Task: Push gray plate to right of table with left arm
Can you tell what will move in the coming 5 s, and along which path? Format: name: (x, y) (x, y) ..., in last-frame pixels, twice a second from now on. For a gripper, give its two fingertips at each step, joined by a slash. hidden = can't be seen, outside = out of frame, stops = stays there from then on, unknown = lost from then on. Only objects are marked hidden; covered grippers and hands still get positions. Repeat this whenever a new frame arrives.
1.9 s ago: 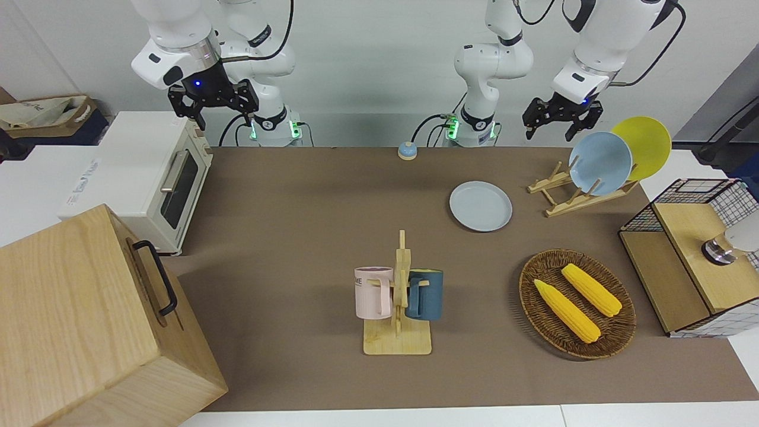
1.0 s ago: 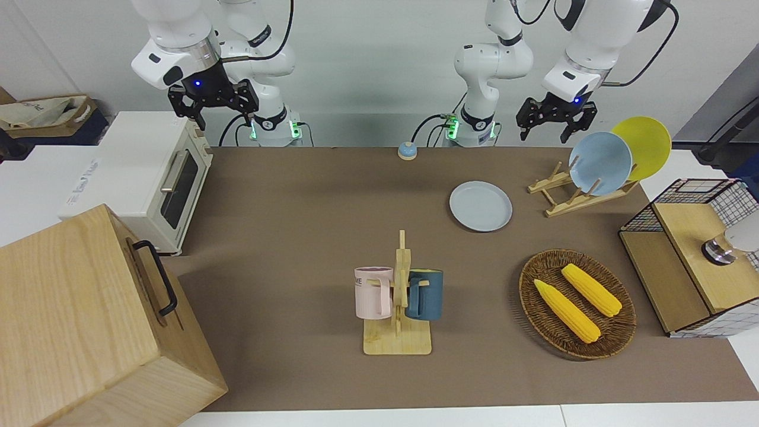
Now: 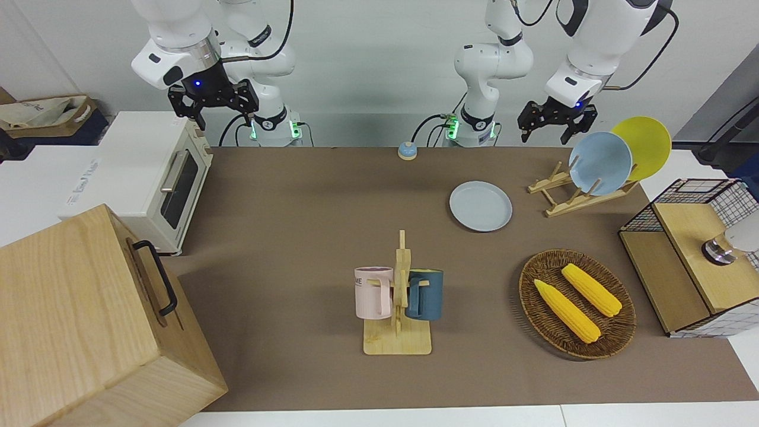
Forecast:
gray plate: (480, 206) (480, 206) (480, 206) (480, 206) (480, 206) (480, 206) (480, 206) (480, 206) (478, 206) (474, 206) (457, 207)
robot's left gripper: (520, 144)/(555, 145) (513, 162)/(547, 164) (509, 179)/(541, 179) (503, 190)/(533, 190) (498, 199)/(526, 199) (495, 202)/(522, 202) (495, 205)/(519, 205) (505, 206)/(507, 206) (506, 206)/(506, 206) (491, 206)/(491, 206) (475, 205)/(475, 205)

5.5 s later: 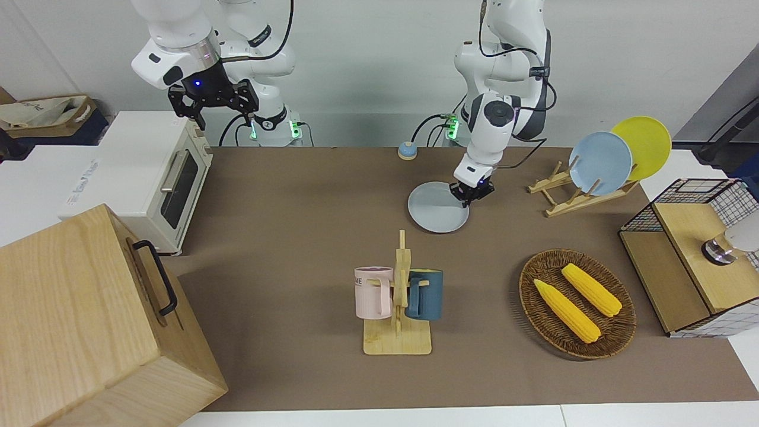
gray plate: (439, 208) (417, 208) (382, 209) (362, 211) (346, 211) (332, 210) (318, 211) stops
robot's left gripper: (456, 205)/(456, 205) (429, 205)/(429, 205) (407, 207)/(407, 206) (385, 208)/(385, 208) (362, 206)/(363, 206) (344, 207)/(345, 207) (339, 208)/(343, 207) (329, 209)/(354, 206) (342, 212)/(370, 208) (362, 209)/(391, 205) (382, 204)/(412, 201)

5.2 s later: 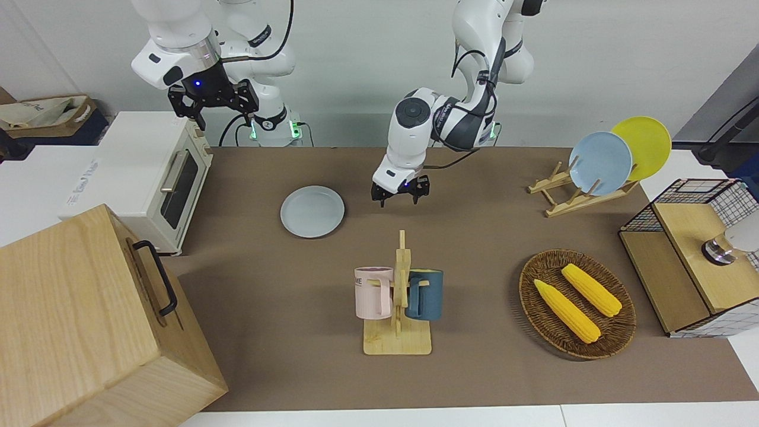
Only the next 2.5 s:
robot's left gripper: (389, 203)/(419, 200) (419, 195)/(451, 193) (460, 183)/(492, 184) (498, 165)/(531, 167) (522, 154)/(557, 156) (531, 145)/(567, 147)

